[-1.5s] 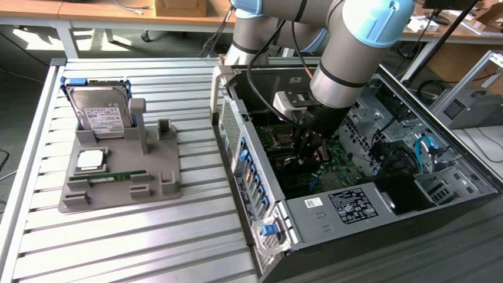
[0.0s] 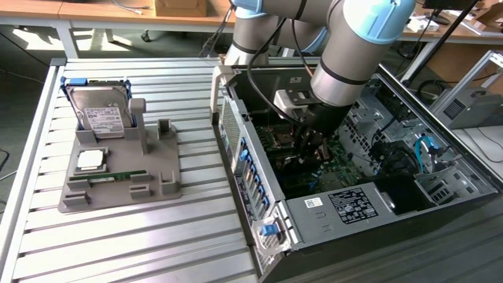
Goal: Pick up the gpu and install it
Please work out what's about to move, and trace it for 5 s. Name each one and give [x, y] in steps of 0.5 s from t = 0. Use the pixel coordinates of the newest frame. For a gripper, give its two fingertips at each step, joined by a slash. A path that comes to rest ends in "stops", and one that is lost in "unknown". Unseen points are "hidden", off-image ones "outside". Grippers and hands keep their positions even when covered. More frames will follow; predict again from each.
gripper: [293, 158]/[296, 165] [292, 159]/[295, 166] [292, 160]/[295, 166] [292, 160]/[295, 166] [291, 159]/[295, 167] [290, 156]/[297, 170] [291, 154]/[298, 168] [294, 146]/[301, 160] [298, 142]/[301, 148] [303, 145]/[303, 145] [316, 145]/[316, 146]

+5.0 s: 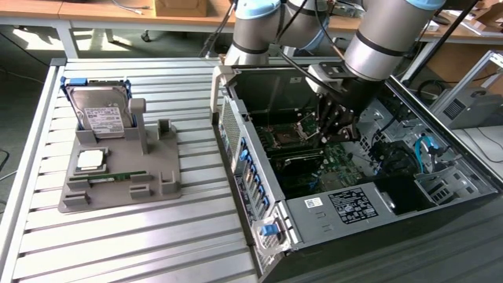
gripper: [316, 145]/[316, 146] [322, 145]/[322, 145] [322, 145]/[322, 145] [322, 145]/[322, 145] [311, 148]/[311, 148] [300, 151]/[300, 151] [289, 155]/[290, 155] [285, 156]/[285, 157] stops

